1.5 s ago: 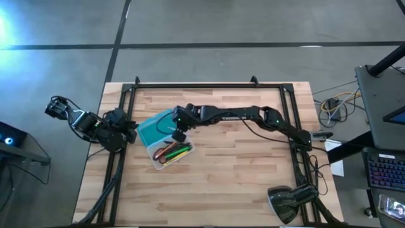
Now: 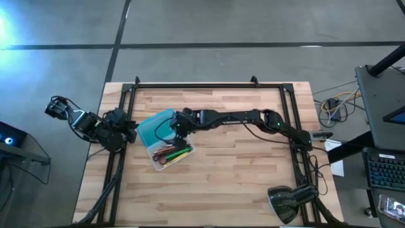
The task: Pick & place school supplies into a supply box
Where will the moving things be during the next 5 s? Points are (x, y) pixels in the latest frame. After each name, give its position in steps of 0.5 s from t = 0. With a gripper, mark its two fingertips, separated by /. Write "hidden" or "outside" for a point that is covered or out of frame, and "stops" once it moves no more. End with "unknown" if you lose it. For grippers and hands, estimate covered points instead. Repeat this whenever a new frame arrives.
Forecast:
plastic supply box with teal lid: (165, 139) (165, 139) (165, 139) (169, 139) (175, 138) (177, 138) (177, 138) (181, 139) (187, 141) (189, 141) (191, 142)
red-handled scissors: (165, 155) (165, 155) (165, 155) (175, 155) (184, 153) (185, 152) (185, 152) (190, 153) (195, 155) (197, 155) (199, 156)
green marker: (178, 153) (178, 153) (178, 153) (187, 151) (195, 147) (196, 146) (197, 145) (201, 147) (206, 149) (208, 150) (210, 150)
yellow pencil: (177, 158) (177, 158) (177, 158) (187, 156) (196, 152) (198, 151) (198, 151) (202, 153) (208, 155) (210, 155) (212, 156)
robot's left gripper: (137, 123)/(139, 125) (138, 122)/(140, 123) (137, 116)/(140, 117) (139, 117)/(142, 118) (143, 119)/(145, 120) (143, 122)/(145, 122) (150, 125)/(152, 125) (156, 126)/(158, 126) (158, 123)/(160, 123) (159, 128)/(161, 129) (163, 131)/(165, 131)
robot's right gripper: (175, 132)/(175, 132) (183, 138)/(183, 138) (183, 153)/(183, 153) (196, 147)/(196, 147) (211, 122)/(211, 122) (210, 131)/(210, 131) (205, 141)/(205, 141) (207, 144)/(208, 144) (209, 146)/(209, 146) (207, 146)/(207, 145) (202, 147)/(202, 147)

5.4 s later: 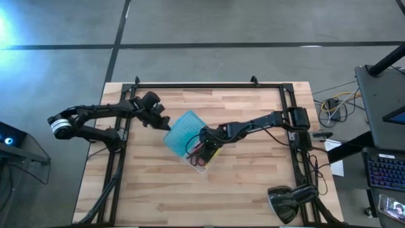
plastic supply box with teal lid: (193, 142) (195, 142) (197, 143) (204, 147) (217, 156) (217, 156) (217, 156) (217, 156) (218, 156) stops
red-handled scissors: (201, 156) (201, 156) (202, 156) (209, 159) (226, 167) stops
green marker: (211, 151) (212, 151) (213, 151) (221, 154) (239, 160) stops
yellow pencil: (214, 156) (214, 156) (215, 156) (223, 159) (242, 165) stops
robot's left gripper: (169, 129)/(171, 129) (177, 126)/(177, 126) (183, 130)/(183, 130) (188, 130)/(189, 130) (196, 133)/(196, 133) (186, 135)/(187, 136) (185, 140)/(187, 141) (188, 141)/(189, 142) (195, 143)/(196, 144) (198, 144)/(199, 145) (204, 141)/(205, 142)
robot's right gripper: (205, 147)/(205, 147) (206, 147)/(206, 147) (206, 147)/(206, 147) (208, 145)/(208, 145) (218, 139)/(218, 139) (249, 145)/(249, 145) (255, 159)/(255, 159) (252, 160)/(252, 160) stops

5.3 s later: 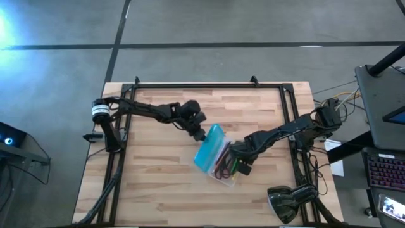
plastic supply box with teal lid: (218, 156) (215, 154) (217, 155) (217, 155) (217, 155) (210, 153) (202, 151) stops
red-handled scissors: (223, 168) (213, 164) hidden hidden hidden hidden hidden hidden hidden hidden hidden
green marker: (236, 163) (225, 159) hidden hidden hidden hidden hidden hidden hidden hidden hidden
yellow pencil: (239, 167) (228, 162) hidden hidden hidden hidden hidden hidden hidden hidden hidden
robot's left gripper: (207, 139)/(208, 140) (208, 139)/(209, 140) (207, 140)/(208, 141) (208, 139)/(208, 140) (216, 143)/(216, 145) (209, 148)/(210, 149) (200, 140)/(201, 142) (198, 138)/(199, 140) (196, 138)/(197, 140) (189, 120)/(190, 122) (179, 143)/(181, 145)
robot's right gripper: (247, 161)/(247, 161) (235, 156)/(235, 156) (237, 151)/(237, 151) (239, 146)/(239, 146) (241, 147)/(241, 147) (233, 150)/(233, 150) (224, 156)/(224, 156) (214, 157)/(214, 157) (219, 150)/(219, 150) (229, 135)/(229, 134) (221, 150)/(221, 150)

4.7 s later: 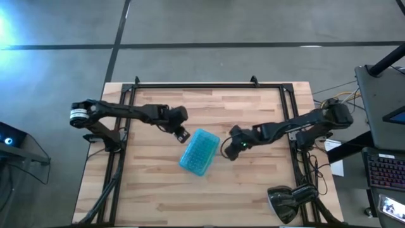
robot's left gripper: (182, 129)/(184, 131) (183, 147)/(184, 148) (179, 145)/(181, 147) (175, 130)/(176, 131) (166, 119)/(167, 120) (166, 123)/(166, 124) (166, 128)/(166, 130) (162, 131)/(162, 132) (159, 126)/(159, 128) stops
robot's right gripper: (230, 146)/(230, 146) (216, 147)/(216, 147) (224, 129)/(224, 129) (235, 117)/(236, 117) (259, 109)/(259, 109) (256, 122)/(256, 122) (254, 127)/(254, 127) (257, 124)/(257, 124) (257, 129)/(257, 129) stops

